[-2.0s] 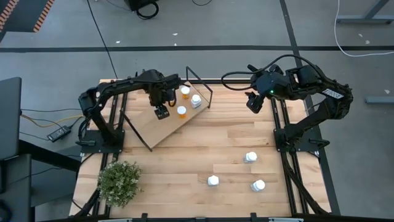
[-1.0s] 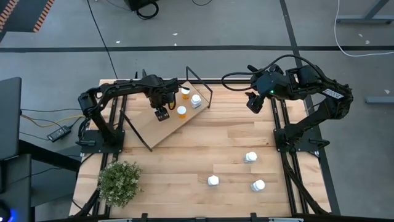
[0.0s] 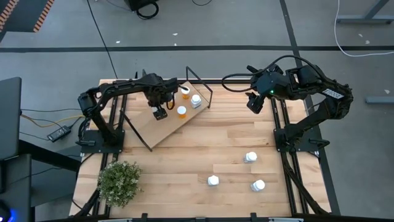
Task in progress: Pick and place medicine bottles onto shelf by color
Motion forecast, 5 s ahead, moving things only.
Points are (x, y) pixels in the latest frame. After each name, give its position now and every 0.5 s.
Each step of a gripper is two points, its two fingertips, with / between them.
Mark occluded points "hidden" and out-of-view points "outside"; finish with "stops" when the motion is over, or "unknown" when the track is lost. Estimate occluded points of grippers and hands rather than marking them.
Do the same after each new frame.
robot's left gripper: (153, 104)/(158, 115) (162, 95)/(167, 106) (179, 104)/(186, 115) (205, 133)/(208, 147) (212, 161)/(212, 176) (216, 175)/(215, 190) (217, 174)/(214, 189) (217, 173)/(213, 188) (217, 173)/(214, 187) (216, 174)/(214, 184) (202, 154)/(201, 163)
robot's right gripper: (246, 93)/(253, 82) (246, 93)/(253, 82) (246, 99)/(252, 87) (256, 107)/(260, 95) (258, 101)/(263, 90) stops

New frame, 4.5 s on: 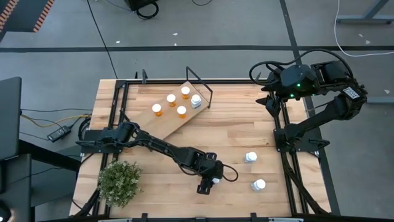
white medicine bottle: (215, 179) hidden hidden hidden (152, 122) (147, 128) (145, 125) (143, 120) stops
robot's left gripper: (216, 173)/(214, 183) (200, 152)/(200, 161) (183, 129)/(185, 137) (167, 114)/(170, 121) (153, 112)/(159, 118) (146, 122)/(152, 127) (145, 117)/(150, 122) (143, 113)/(149, 119) (142, 113)/(150, 119) (149, 104)/(157, 111) (181, 102)/(187, 108)
robot's right gripper: (256, 101)/(261, 90) (256, 100)/(261, 89) (256, 98)/(262, 87) (256, 96)/(262, 85) (257, 95)/(263, 84) (257, 94)/(263, 83) (257, 94)/(263, 83) (257, 94)/(263, 83) (257, 94)/(263, 83) (257, 94)/(263, 83) (254, 108)/(259, 98)

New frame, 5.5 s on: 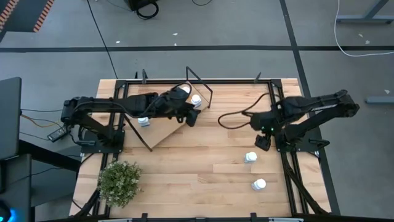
white medicine bottle: (250, 158) (250, 158) (250, 158) hidden hidden hidden hidden hidden hidden hidden (203, 145)
robot's left gripper: (194, 106)/(200, 111) (199, 103)/(205, 108) (201, 113)/(206, 118) (202, 118)/(206, 124) (200, 125)/(204, 132) (200, 129)/(203, 135) (200, 129)/(203, 135) (200, 129)/(203, 135) (199, 129)/(202, 135) (185, 116)/(188, 122) (175, 111)/(178, 117)
robot's right gripper: (257, 143)/(262, 133) (253, 143)/(260, 135) (252, 142)/(260, 136) (250, 158)/(255, 148) (253, 164)/(256, 150) (253, 166)/(255, 152) (250, 167)/(253, 154) (250, 166)/(253, 156) (244, 161)/(247, 154) (225, 154)/(228, 147) (203, 146)/(206, 139)

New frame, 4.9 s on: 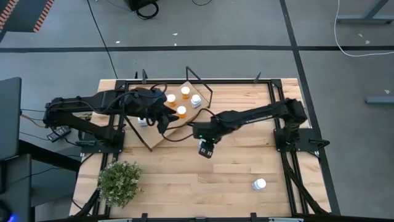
robot's left gripper: (176, 113)/(179, 118) (169, 108)/(173, 113) (169, 108)/(173, 113) (164, 111)/(168, 116) (164, 111)/(167, 116) stops
robot's right gripper: (205, 148)/(208, 141) (199, 144)/(202, 137) (198, 143)/(202, 137) (201, 143)/(206, 133) (226, 154)/(233, 144) (251, 181)/(260, 172) (262, 191)/(269, 178) (260, 190)/(267, 176) (258, 188)/(264, 174) (258, 188)/(264, 174) (261, 188)/(266, 177)

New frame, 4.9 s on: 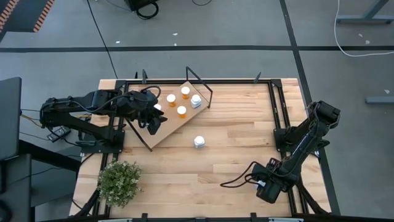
white medicine bottle: (260, 184) (260, 183) (241, 171) (224, 156) hidden hidden (213, 144) stops
robot's right gripper: (261, 189)/(266, 176) (260, 187)/(264, 178) (246, 180)/(250, 173) (224, 156)/(227, 149) (216, 152)/(219, 147) (214, 146)/(217, 140) (213, 145)/(217, 139) (213, 147)/(217, 138) (214, 144)/(219, 136) (213, 140)/(214, 136) (211, 142)/(211, 142)

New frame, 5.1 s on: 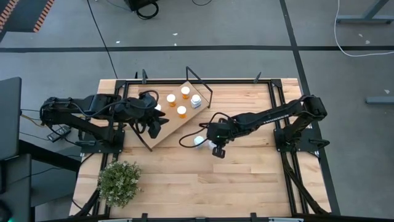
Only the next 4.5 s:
robot's left gripper: (165, 115)/(169, 120) (166, 114)/(169, 120) (166, 114)/(170, 120) (170, 115)/(173, 121) (186, 120)/(190, 126) (192, 113)/(196, 118) (197, 114)/(200, 119) (197, 125)/(200, 131) (195, 125)/(199, 136) (196, 131)/(199, 144)
robot's right gripper: (212, 142)/(212, 142) (214, 144)/(214, 144) (211, 143)/(211, 143) (211, 143)/(211, 143) (220, 129)/(220, 129) (239, 114)/(239, 114) (244, 122)/(244, 122) (243, 118)/(243, 118) (240, 113)/(241, 112) (240, 113)/(241, 112)

